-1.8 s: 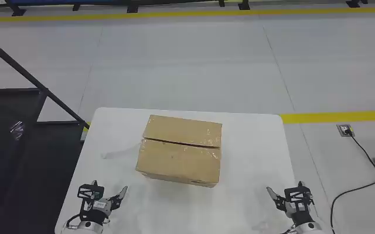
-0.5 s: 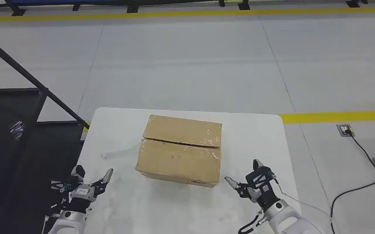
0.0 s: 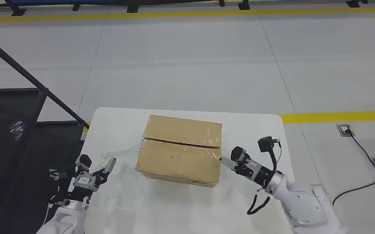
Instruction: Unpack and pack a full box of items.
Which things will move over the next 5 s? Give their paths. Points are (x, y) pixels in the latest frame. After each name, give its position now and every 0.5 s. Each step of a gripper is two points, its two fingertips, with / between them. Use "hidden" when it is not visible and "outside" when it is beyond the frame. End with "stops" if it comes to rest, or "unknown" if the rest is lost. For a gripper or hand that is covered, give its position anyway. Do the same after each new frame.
robot's left gripper: (82, 157)/(116, 160) (88, 155)/(120, 158) (96, 154)/(129, 158) (108, 154)/(140, 162) (106, 154)/(139, 164) (122, 172)/(146, 199) (126, 173)/(150, 200) (128, 173)/(152, 202) (127, 174)/(151, 201) (124, 175)/(150, 201) (123, 177)/(148, 203)
robot's right gripper: (220, 160)/(234, 151) (223, 150)/(223, 150) (230, 168)/(218, 157) (217, 214)/(211, 187) (214, 228)/(214, 197) (213, 203)/(213, 183) (220, 188)/(213, 171) (217, 153)/(210, 159) (210, 129)/(206, 140) (204, 96)/(212, 105) (200, 100)/(215, 109)

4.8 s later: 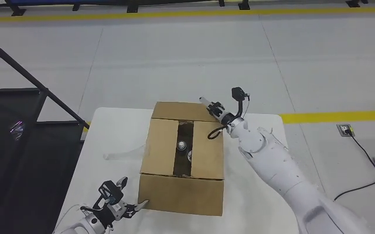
robot's left gripper: (123, 176)/(149, 202) (120, 175)/(147, 201) (86, 169)/(120, 187) (82, 169)/(116, 183) (92, 169)/(124, 186) (109, 164)/(142, 184) (113, 149)/(144, 163) (93, 153)/(126, 162) (86, 162)/(121, 167) (80, 157)/(118, 163) (105, 146)/(144, 167)
robot's right gripper: (200, 98)/(214, 107) (201, 94)/(209, 101) (170, 139)/(182, 142) (168, 145)/(183, 154) (161, 141)/(170, 153) (147, 138)/(152, 145) (135, 147)/(139, 151) (147, 146)/(147, 145) (193, 162)/(185, 148) (217, 163)/(205, 149) (247, 179)/(230, 156)

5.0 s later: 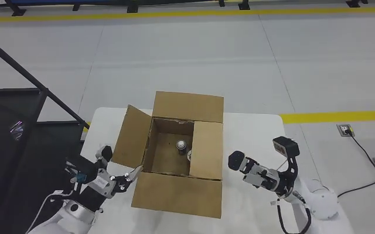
robot's left gripper: (105, 146)/(144, 167) (147, 146)/(176, 171) (161, 150)/(186, 166) (186, 153)/(206, 157) (196, 151)/(213, 154) (204, 144)/(221, 149) (226, 142)/(246, 151) (234, 146)/(257, 153) (241, 138)/(261, 146) (194, 117)/(207, 133) (105, 129)/(106, 141)
robot's right gripper: (247, 179)/(230, 156) (264, 187)/(249, 164) (262, 183)/(249, 159) (281, 185)/(266, 162) (282, 186)/(268, 162) (289, 187)/(273, 161) (332, 205)/(309, 172) (329, 205)/(308, 176) (322, 199)/(301, 174) (287, 196)/(282, 162) (190, 186)/(212, 149)

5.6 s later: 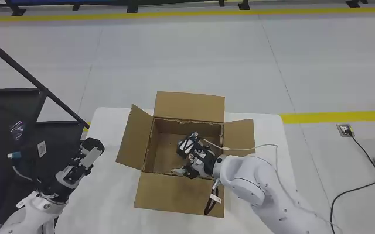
small spray can: (183, 147) hidden hidden hidden hidden hidden (277, 154) (275, 160) hidden hidden (275, 161)
robot's left gripper: (97, 141)/(98, 151) (87, 141)/(85, 142) (84, 142)/(82, 142) stops
robot's right gripper: (172, 174)/(195, 142) (165, 161)/(187, 135) (173, 154)/(192, 138) (170, 144)/(177, 136) (192, 136)/(203, 130) (267, 140)/(281, 140) (269, 152)/(280, 153) (264, 155)/(290, 160) (263, 132)/(301, 125) (178, 157)/(200, 131) (180, 163)/(203, 144)

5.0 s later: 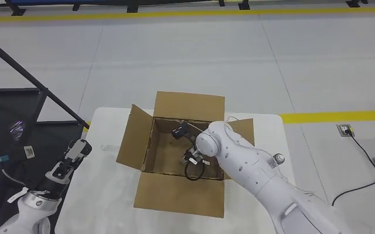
round silver metal part: (196, 156) (205, 151) (215, 146) (227, 146) (249, 163) (270, 180) (276, 184) stops
robot's right gripper: (180, 163)/(203, 144) (188, 161)/(202, 151) (178, 142)/(188, 134) (233, 146)/(249, 141) (268, 179)/(282, 180) (268, 182)/(281, 185) (263, 177)/(296, 184) (271, 152)/(304, 160) (231, 135)/(256, 133) (220, 134)/(245, 129) (226, 133)/(253, 130)

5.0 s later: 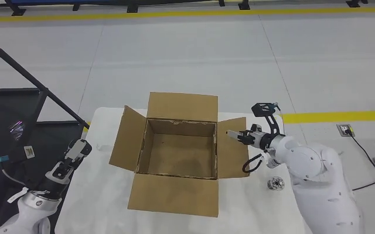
round silver metal part: (276, 184) (276, 184) (276, 184) (276, 184) (277, 183) (280, 174) (282, 143) (196, 139) (182, 142) (177, 144) (175, 150)
robot's left gripper: (84, 142)/(82, 142) (84, 142)/(82, 142) (84, 142)/(82, 142) (84, 142)/(82, 142) (84, 142)/(82, 142) (84, 142)/(82, 142) (84, 142)/(82, 142) (84, 142)/(82, 142) (84, 142)/(82, 142) (90, 143)/(90, 143) (89, 143)/(91, 143)
robot's right gripper: (226, 133)/(253, 130) (237, 139)/(266, 136) (259, 140)/(291, 138) (272, 178)/(303, 175) (263, 186)/(291, 182) (278, 176)/(289, 174) (274, 142)/(287, 138) (190, 140)/(201, 133) (177, 144)/(188, 138) (171, 147)/(181, 141) (170, 152)/(179, 147)

